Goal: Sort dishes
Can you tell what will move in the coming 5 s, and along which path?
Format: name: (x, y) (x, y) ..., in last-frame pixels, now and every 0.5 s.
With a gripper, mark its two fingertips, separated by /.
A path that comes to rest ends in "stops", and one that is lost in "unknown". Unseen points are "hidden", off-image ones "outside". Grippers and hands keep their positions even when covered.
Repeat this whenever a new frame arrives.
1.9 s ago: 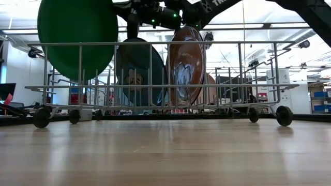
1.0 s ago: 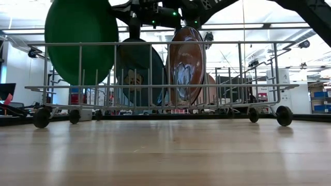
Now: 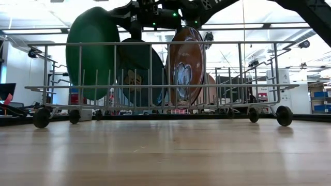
green plate: (94, 53) (93, 58) (91, 61) stops
robot's right gripper: (107, 18)/(108, 13) (108, 23)/(110, 16) (109, 30)/(112, 24) (110, 31)/(112, 24) (112, 37)/(116, 26) (118, 38)/(122, 26) (133, 30)/(135, 20) (146, 8)/(145, 8) (146, 17)/(146, 17) (146, 24)/(147, 26) (141, 20)/(148, 28)

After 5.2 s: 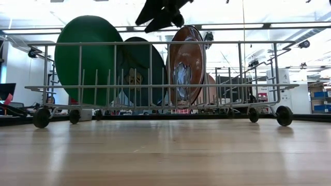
teal flower plate: (141, 73) (141, 73) (141, 73) (142, 73) (144, 72) (144, 72) (144, 72) (145, 71) (147, 68) (149, 61) (150, 56)
robot's right gripper: (137, 24)/(145, 32) (131, 35)/(141, 40) (131, 43)/(140, 45) (137, 42)/(139, 43) (143, 33)/(143, 33) (140, 25)/(142, 26) (134, 43)/(144, 44) (141, 43)/(143, 44) (145, 34)/(146, 34) (149, 27)/(149, 27) (152, 22)/(152, 22)

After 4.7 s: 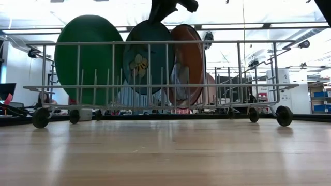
green plate: (90, 60) (90, 60) (95, 61) (100, 61) (100, 61) (100, 61) (104, 62) (101, 61) (93, 60) (81, 59) (73, 59)
teal flower plate: (149, 57) (151, 55) (150, 63) (145, 72) (142, 73) (142, 73) (143, 72) (145, 68) (146, 62) (143, 55) (137, 43)
wheeled wire dish rack: (161, 82) (161, 82) (162, 82) (163, 83) (163, 83) (163, 83) (166, 83) (170, 83) (171, 83) (167, 82) (164, 82)
robot's right gripper: (151, 23)/(152, 23) (152, 22)/(153, 22) (154, 10)/(154, 10) (154, 12)/(154, 12) (135, 22)/(142, 26) (132, 41)/(140, 42) (137, 48)/(141, 48) (139, 44)/(141, 44) (143, 31)/(143, 31) (143, 24)/(144, 24) (146, 17)/(146, 17)

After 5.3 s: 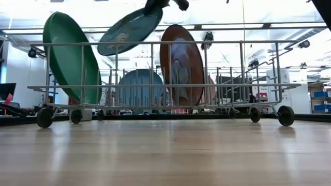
teal flower plate: (130, 31) (134, 19) (154, 14) (179, 12) (203, 23) (207, 34) (212, 45) (214, 51) (215, 56) (213, 57) (212, 59)
robot's right gripper: (146, 12)/(146, 12) outside outside outside (205, 2)/(205, 2) (204, 13)/(204, 13) (205, 23)/(205, 23) (206, 28)/(206, 28) (207, 33)/(207, 33) stops

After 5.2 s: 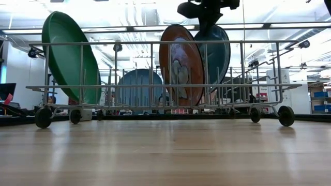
teal flower plate: (211, 60) (209, 63) (209, 69) (210, 69) (210, 69) (211, 70) (209, 70) (208, 70) (208, 70) (208, 71) (206, 72)
robot's right gripper: (203, 36)/(203, 36) (202, 39)/(202, 39) (201, 43)/(201, 43) (201, 43)/(201, 43) (205, 43)/(205, 43) (205, 43)/(205, 43) (204, 43)/(204, 43) (204, 42)/(204, 42) (202, 44)/(202, 44) (200, 46)/(200, 46) (200, 46)/(200, 46)

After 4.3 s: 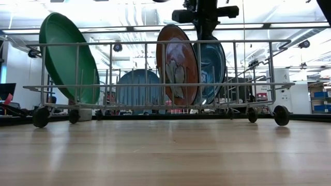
teal flower plate: (208, 71) (207, 72) (205, 72) (204, 73) (203, 73) (201, 73) (200, 72) (202, 71) (202, 70) stops
robot's right gripper: (202, 45)/(202, 45) (200, 46)/(200, 46) (194, 47)/(198, 47) (194, 47)/(197, 46) (193, 46)/(196, 46) (192, 45)/(196, 45) (197, 44)/(201, 44) (201, 42)/(204, 42) (203, 41)/(206, 41) (203, 38)/(207, 38) (205, 36)/(208, 36)

